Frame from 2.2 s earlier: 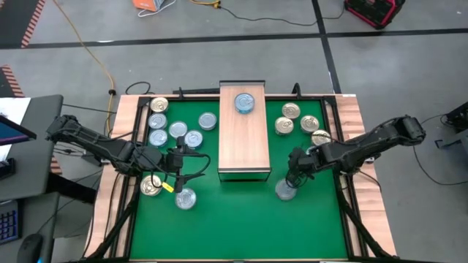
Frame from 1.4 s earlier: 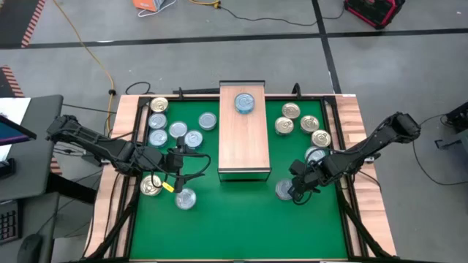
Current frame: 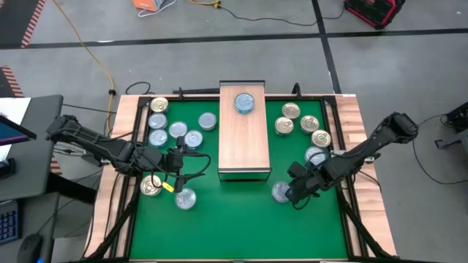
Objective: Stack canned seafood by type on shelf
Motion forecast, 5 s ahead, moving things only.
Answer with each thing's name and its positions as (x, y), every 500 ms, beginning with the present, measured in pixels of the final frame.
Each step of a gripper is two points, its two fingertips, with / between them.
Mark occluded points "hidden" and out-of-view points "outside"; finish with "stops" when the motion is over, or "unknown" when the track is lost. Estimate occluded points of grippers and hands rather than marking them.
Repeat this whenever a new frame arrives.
silver can with red label: (282, 192) (281, 193) (281, 193) (281, 192) (281, 192) (282, 193) (291, 180) (292, 177) (291, 177) (292, 178) hidden
robot's right gripper: (289, 186)/(290, 185) (289, 186)/(291, 184) (296, 181)/(296, 180) (287, 185)/(289, 182) (286, 186)/(290, 180) (289, 184)/(289, 184) (298, 170)/(299, 168) (294, 170)/(295, 167) (291, 183)/(294, 176) (291, 185)/(297, 169) (292, 184)/(295, 175)

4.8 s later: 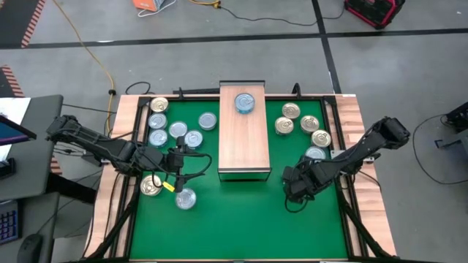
silver can with red label: hidden hidden (279, 141) (253, 109) (244, 100) (241, 98) (242, 99) (244, 100) (244, 98) stops
robot's left gripper: (205, 157)/(205, 173) (205, 152)/(206, 169) (205, 148)/(207, 165) (205, 148)/(207, 164) (204, 142)/(207, 158) (203, 142)/(207, 159) stops
robot's right gripper: (291, 186)/(296, 173) (292, 181)/(293, 174) (285, 140)/(288, 133) (255, 112)/(257, 104) (244, 102)/(246, 94) (244, 101)/(245, 93) (247, 105)/(247, 93) (249, 107)/(247, 95) (251, 107)/(249, 94) (251, 106)/(250, 93) (271, 112)/(276, 98)

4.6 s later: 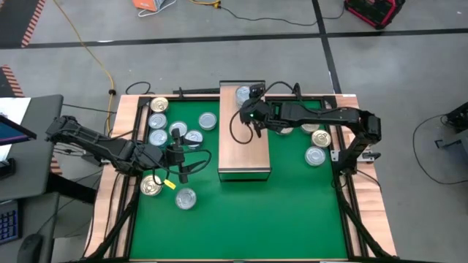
gold-lidded can: (284, 126) (284, 126) (284, 126) (287, 145) (288, 176) (287, 213) (291, 208) (294, 203) stops
robot's left gripper: (203, 143)/(206, 160) (203, 146)/(205, 162) (205, 150)/(206, 166) (205, 150)/(206, 166) (205, 151)/(206, 168) (206, 154)/(206, 170) (205, 158)/(205, 175) stops
robot's right gripper: (252, 106)/(251, 93) (275, 111)/(283, 99) (286, 124)/(295, 117) (287, 137)/(296, 129) (289, 189)/(297, 180) (287, 210)/(295, 200) (291, 212)/(297, 205) (299, 203)/(299, 203) (312, 186)/(313, 185) (298, 206)/(301, 199) (290, 213)/(300, 200)

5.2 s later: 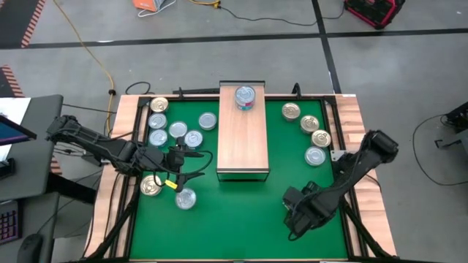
gold-lidded can: hidden hidden hidden hidden (277, 162) (251, 135) (244, 128) stops
robot's left gripper: (205, 157)/(205, 173) (204, 157)/(204, 173) (204, 157)/(204, 173) (204, 156)/(205, 171) (203, 148)/(206, 163) (202, 147)/(206, 163) stops
robot's right gripper: (292, 212)/(301, 199) (292, 211)/(301, 199) (291, 210)/(300, 199) (297, 201)/(301, 192) (282, 160)/(285, 151) (253, 139)/(255, 129) (244, 127)/(245, 116) (243, 136)/(243, 121) (238, 138)/(241, 122) (246, 132)/(248, 114) (249, 126)/(249, 109)

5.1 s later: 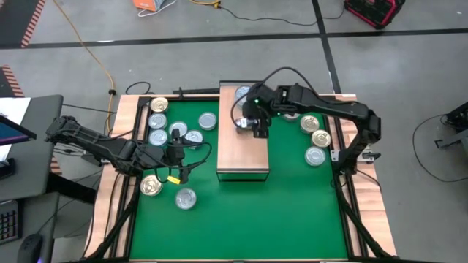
gold-lidded can: (244, 125) (241, 121) (240, 117) (237, 119) (234, 126) (236, 127) (237, 129) (238, 129) (237, 129) (236, 131) (242, 131)
robot's left gripper: (203, 144)/(206, 160) (207, 120)/(212, 135) (220, 110)/(223, 124) (227, 108)/(230, 122) (229, 118)/(231, 132) (219, 118)/(220, 133) (216, 127)/(218, 141) (216, 110)/(221, 124) (224, 118)/(226, 132) (227, 125)/(227, 139) (229, 125)/(229, 139)
robot's right gripper: (248, 126)/(248, 109) (245, 134)/(244, 118) (248, 128)/(248, 112) (242, 124)/(242, 109) (237, 130)/(237, 114) (240, 134)/(240, 118) (248, 140)/(249, 124) (249, 135)/(251, 119) (247, 134)/(248, 120) (245, 139)/(246, 125) (250, 140)/(252, 126)

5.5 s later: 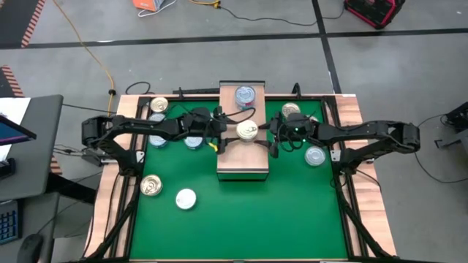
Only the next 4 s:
gold-lidded can: (247, 131) (249, 137) (246, 145) (245, 150) stops
gold-lidded can: (291, 112) (291, 112) (291, 112) (291, 112) (291, 112) (291, 112) (288, 118) (283, 130) (272, 138)
robot's left gripper: (239, 125)/(240, 139) (240, 133)/(240, 148) (237, 141)/(236, 156) (235, 145)/(235, 159) (222, 136)/(223, 152) (212, 140)/(214, 155) (211, 144)/(214, 159) stops
robot's right gripper: (254, 141)/(256, 128) (254, 147)/(256, 133) (254, 158)/(254, 143) (253, 162)/(253, 147) (262, 152)/(263, 137) (281, 119)/(293, 111) (288, 114)/(299, 109) (285, 142)/(295, 134) (285, 164)/(294, 154)

